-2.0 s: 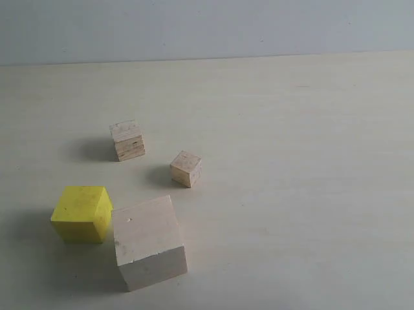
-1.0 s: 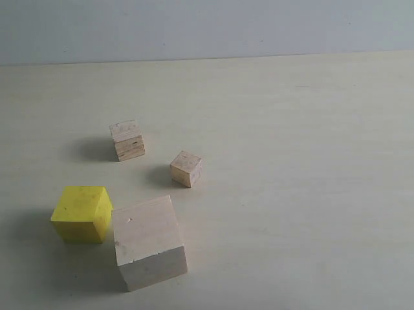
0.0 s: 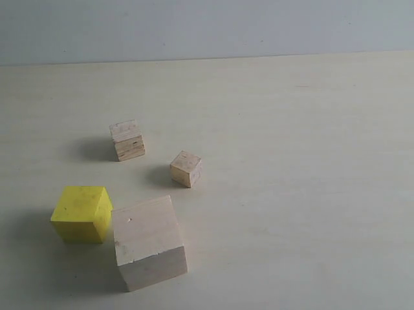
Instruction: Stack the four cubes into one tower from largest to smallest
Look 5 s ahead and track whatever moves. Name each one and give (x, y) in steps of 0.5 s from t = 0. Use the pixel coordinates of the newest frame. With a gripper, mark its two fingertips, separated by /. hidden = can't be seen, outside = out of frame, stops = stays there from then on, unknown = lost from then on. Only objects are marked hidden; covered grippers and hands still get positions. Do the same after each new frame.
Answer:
robot's left gripper: outside outside outside outside outside outside outside outside (18, 151)/(18, 151) (22, 164)/(39, 165) (23, 173)/(51, 173)

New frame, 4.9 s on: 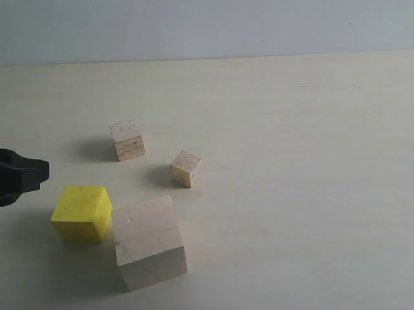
large wooden cube: (149, 242) (149, 242) (149, 242) (149, 242) (149, 242) (149, 242) (160, 234) (173, 217) (186, 196) (192, 171) (193, 162)
robot's left gripper: (22, 172)/(50, 172) (32, 182)/(59, 181) (56, 205)/(81, 208) (84, 233)/(104, 241) (89, 260)/(110, 279) (113, 283)/(134, 303) (125, 257)/(147, 275) (138, 235)/(161, 250) (156, 207)/(179, 220) (165, 169)/(187, 177) (163, 166)/(186, 175)

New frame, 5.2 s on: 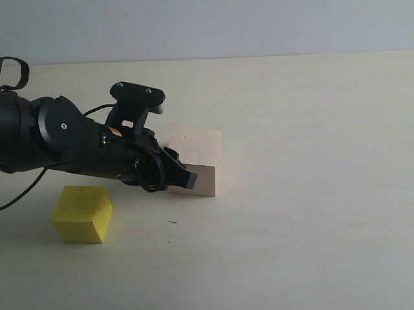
large wooden cube: (193, 162) (195, 162) (198, 161) (201, 162) (204, 162) stops
robot's left gripper: (163, 167)/(186, 175) (164, 170)/(186, 179) (172, 170)/(194, 179) (182, 163)/(205, 173) (177, 161)/(198, 173) (168, 161)/(189, 172) (164, 129)/(183, 141) (103, 56)/(127, 70) outside outside/(30, 171) (32, 184)/(82, 197)

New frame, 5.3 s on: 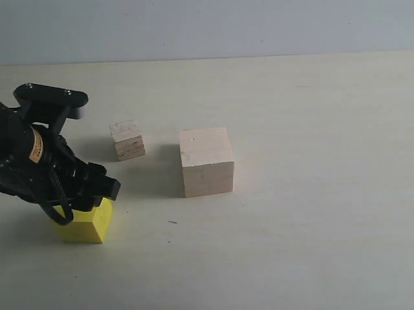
yellow cube: (82, 214) (82, 214) (83, 214) (77, 190) (123, 140) (176, 125) (190, 126) (195, 129) (200, 131) (203, 132) (204, 132)
robot's left gripper: (54, 190)/(101, 201) (55, 201)/(103, 206) (63, 207)/(110, 212) (55, 195)/(101, 198) (98, 119)/(150, 115) (160, 114)/(207, 113) (176, 125)/(220, 121) (178, 128)/(221, 123) (180, 127)/(223, 121) (177, 125)/(228, 118) (165, 103)/(214, 97)

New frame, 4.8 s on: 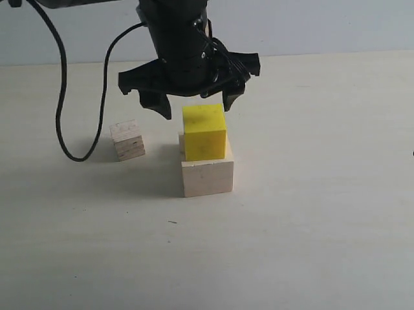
robot's left gripper: (172, 114)/(226, 106) (162, 60)/(179, 60) outside (41, 45)/(42, 46) (44, 63)/(45, 63) (49, 92)/(50, 92) (25, 96)/(26, 96) (16, 116)/(17, 116) (19, 111)/(19, 111) stops
robot's right gripper: outside outside outside outside outside (396, 53)/(396, 53) (395, 15)/(396, 15) (314, 49)/(314, 50) (241, 62)/(242, 62) (205, 93)/(205, 93) (189, 107)/(189, 107)

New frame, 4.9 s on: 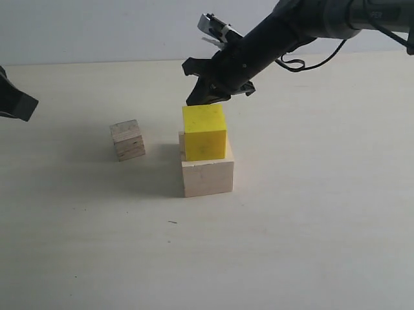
robot's left gripper: (20, 109)/(21, 109) (20, 108)/(21, 108) (21, 108)/(21, 108) (21, 108)/(21, 109) (23, 116)/(23, 116) (23, 115)/(24, 115) (23, 115)/(24, 115) (23, 115)/(24, 115) (23, 115)/(24, 115) (22, 112)/(23, 112) (4, 117)/(5, 117)
robot's right gripper: (189, 105)/(189, 105) (190, 115)/(190, 115) (194, 126)/(194, 126) (212, 134)/(212, 134) (199, 95)/(200, 95) (174, 113)/(174, 113) (187, 128)/(187, 128) (205, 126)/(206, 126) (232, 123)/(232, 123) (194, 103)/(195, 103) (176, 104)/(176, 104)

